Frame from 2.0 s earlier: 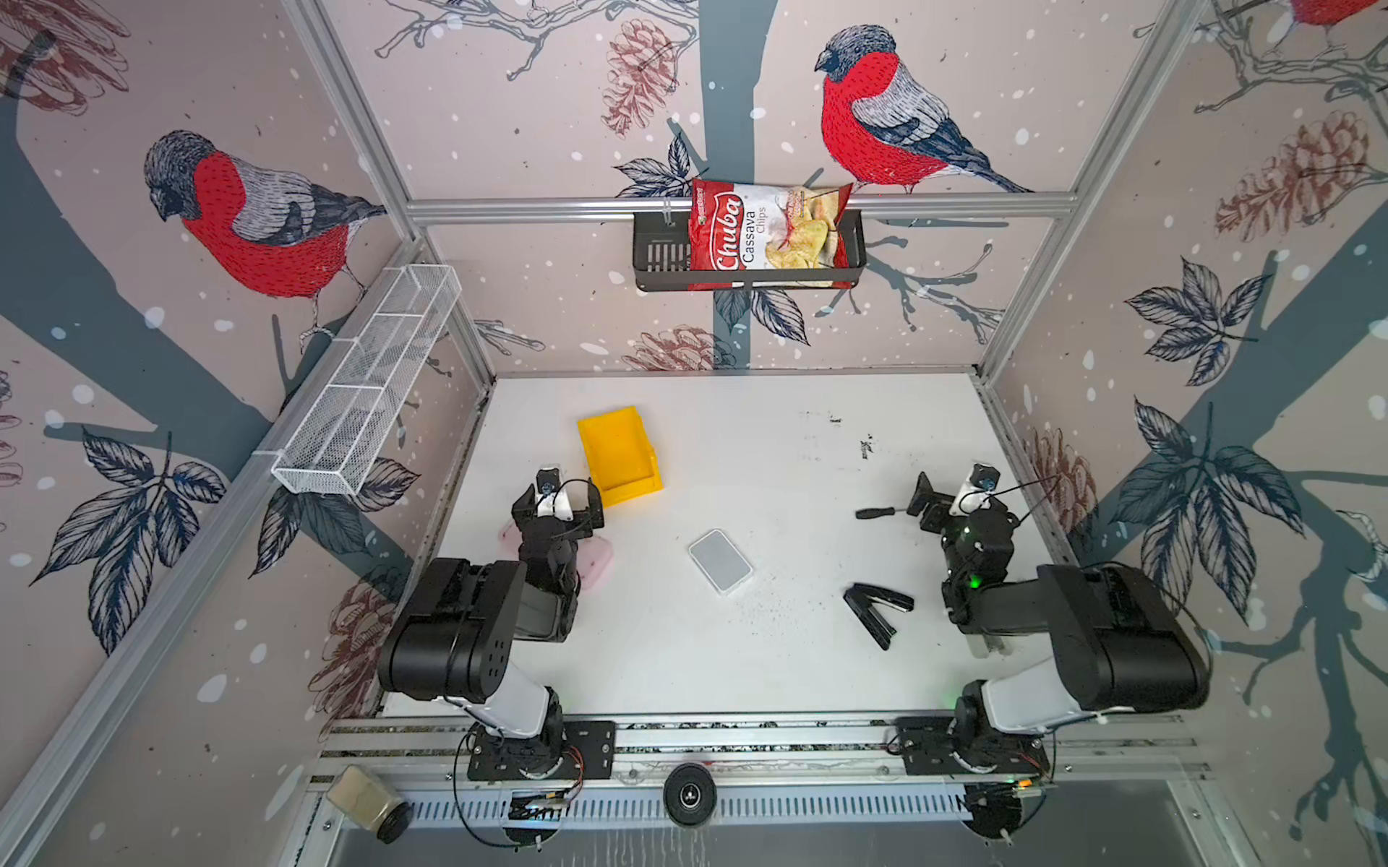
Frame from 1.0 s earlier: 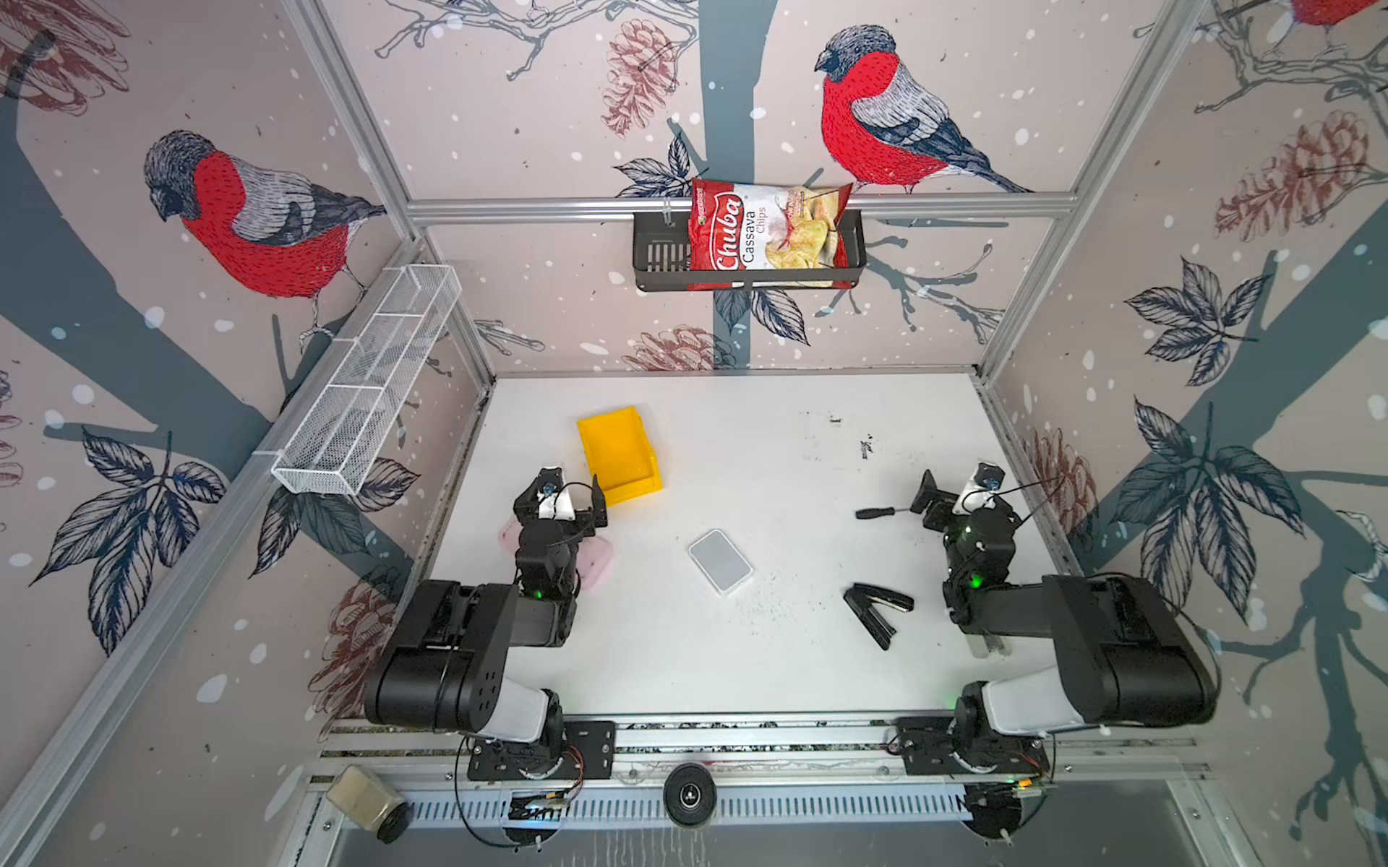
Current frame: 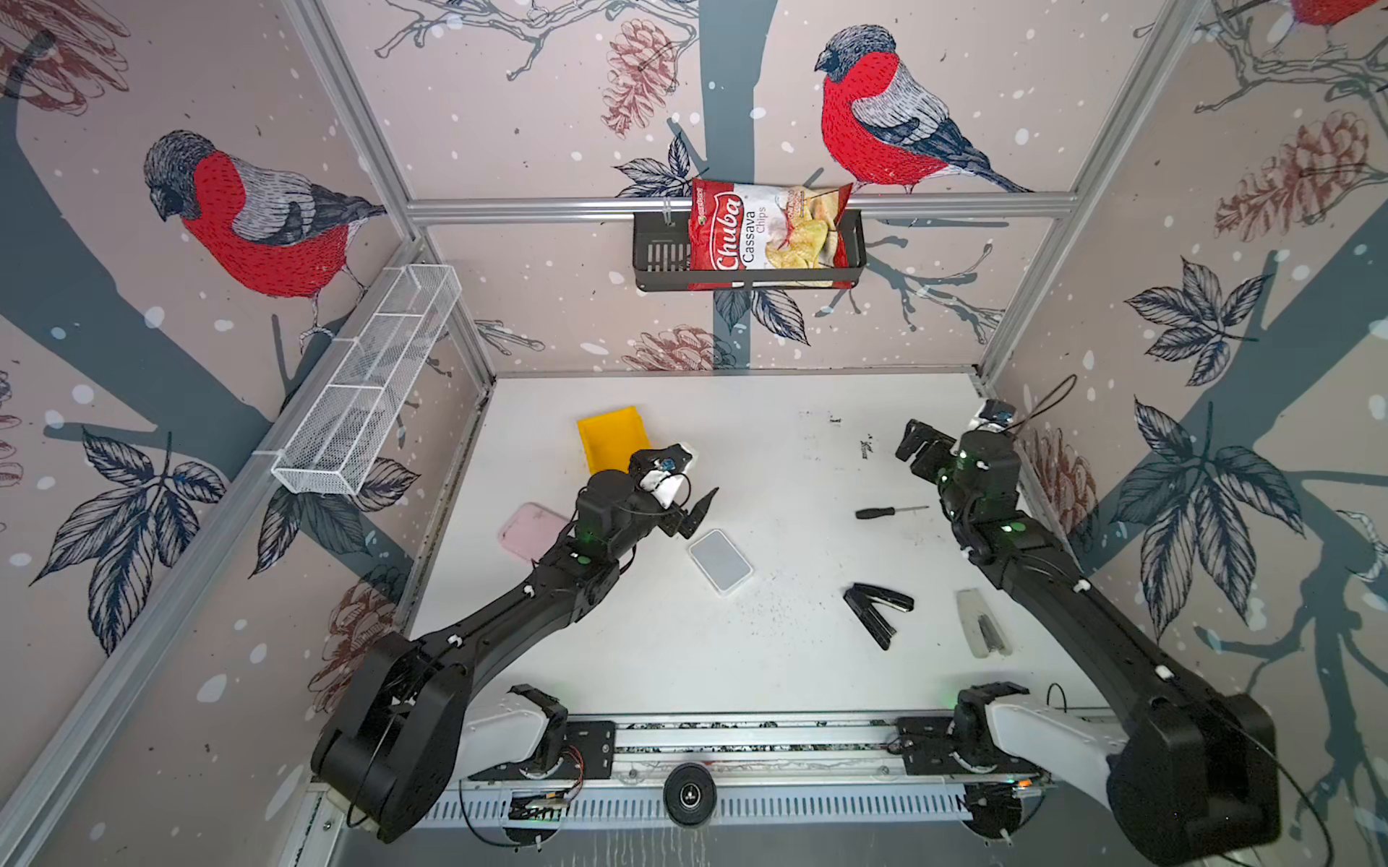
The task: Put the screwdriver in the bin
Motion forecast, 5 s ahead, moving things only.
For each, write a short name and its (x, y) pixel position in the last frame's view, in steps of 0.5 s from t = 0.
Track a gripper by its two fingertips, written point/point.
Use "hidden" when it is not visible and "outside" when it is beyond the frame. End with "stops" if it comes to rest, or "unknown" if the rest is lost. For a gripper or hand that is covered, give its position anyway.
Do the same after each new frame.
black-handled screwdriver: (885, 512) (885, 512) (885, 512) (885, 512) (885, 512) (885, 510) (885, 502) (870, 461) (834, 415) (796, 426) (779, 434)
robot's left gripper: (675, 451)/(717, 489) (751, 487)/(779, 537) (769, 501)/(793, 552) (771, 506)/(794, 558) (771, 508)/(794, 560) (772, 503)/(796, 555) (772, 499)/(799, 549) (766, 474)/(807, 510) (749, 437)/(788, 458) (767, 437)/(790, 456) (775, 444)/(789, 458)
robot's right gripper: (912, 423)/(962, 448) (874, 450)/(916, 484) (870, 483)/(902, 513) (879, 493)/(901, 515) (879, 502)/(894, 516) (885, 509)/(892, 515) (887, 501)/(893, 507) (874, 447)/(881, 452) (833, 399)/(839, 399) (787, 418)/(791, 414) (776, 424)/(779, 420)

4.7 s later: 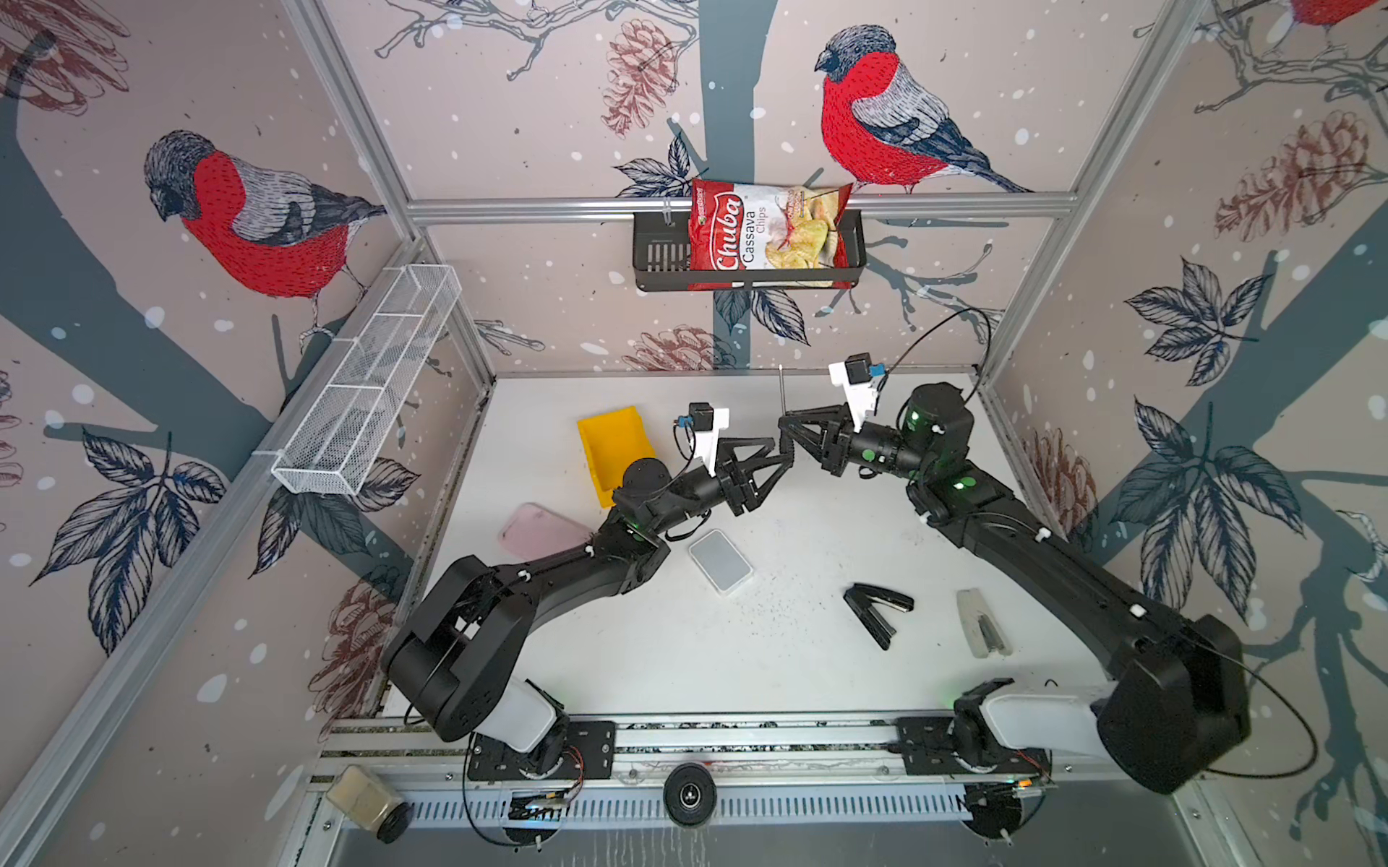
black-handled screwdriver: (785, 431) (774, 436) (772, 436) (727, 427) (672, 433) hidden hidden hidden hidden (622, 464) (622, 464)
robot's left gripper: (774, 441)/(791, 458) (779, 448)/(788, 458) (780, 451)/(785, 455) (739, 440)/(745, 444) (670, 443)/(678, 443) (635, 445)/(643, 441) (628, 448)/(635, 442) (626, 473)/(632, 467) (630, 476)/(636, 470) (622, 469)/(638, 451) (620, 449)/(651, 419)
robot's right gripper: (780, 421)/(784, 417) (770, 430)/(772, 425) (767, 432)/(769, 428) (771, 454)/(791, 420) (735, 471)/(761, 422) (699, 487)/(725, 434) (699, 491)/(725, 437) (700, 494)/(726, 440) (699, 498)/(725, 443) (701, 498)/(726, 443) (729, 474)/(761, 423)

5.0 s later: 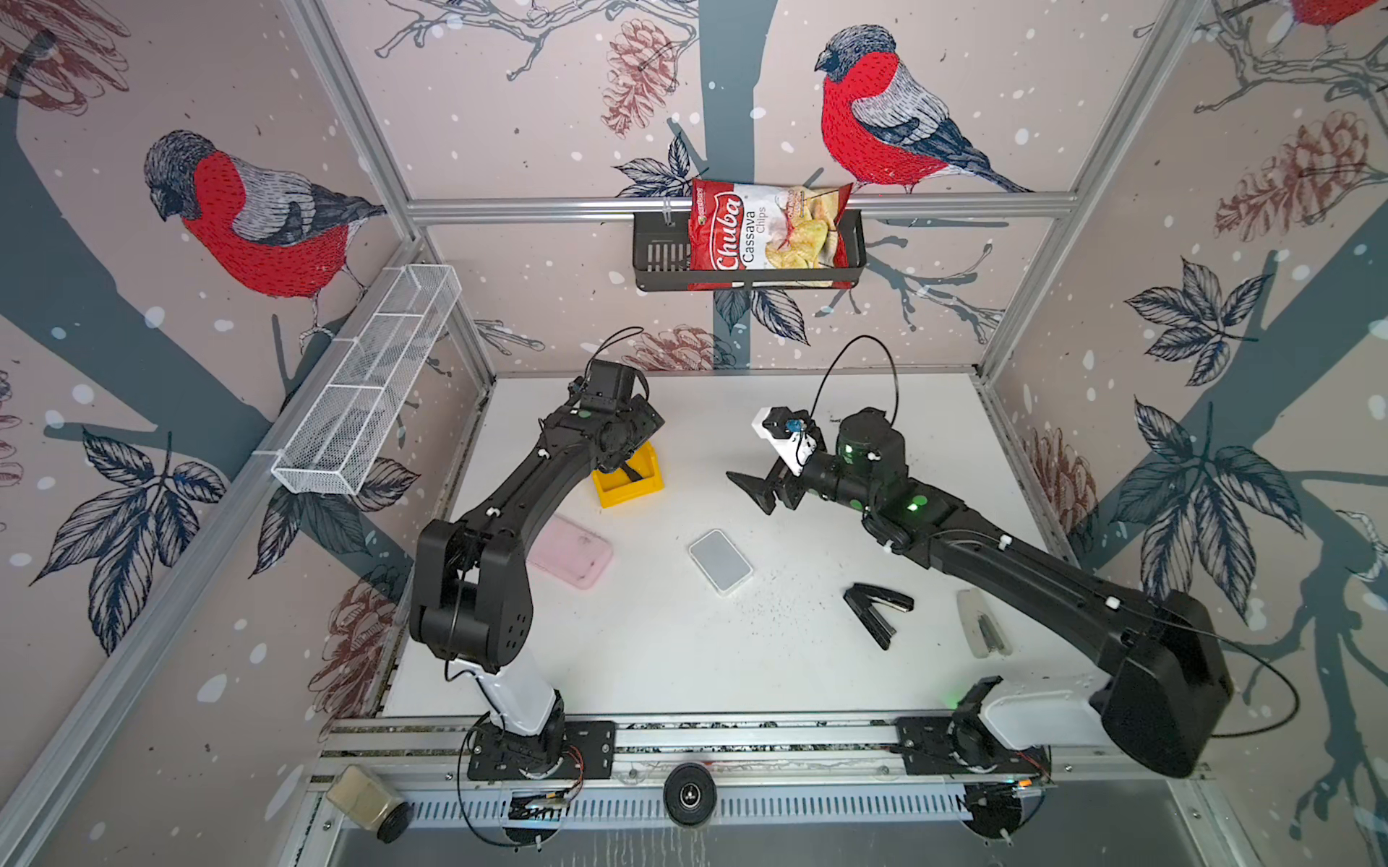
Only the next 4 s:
robot's left gripper: (620, 449)/(651, 419) (578, 456)/(628, 433) (547, 475)/(604, 463) (531, 507)/(589, 498) (527, 502)/(584, 493) (524, 487)/(579, 478) stops
robot's right gripper: (729, 474)/(761, 423) (793, 450)/(835, 413) (875, 436)/(929, 426) (921, 464)/(979, 471) (923, 478)/(978, 491) stops

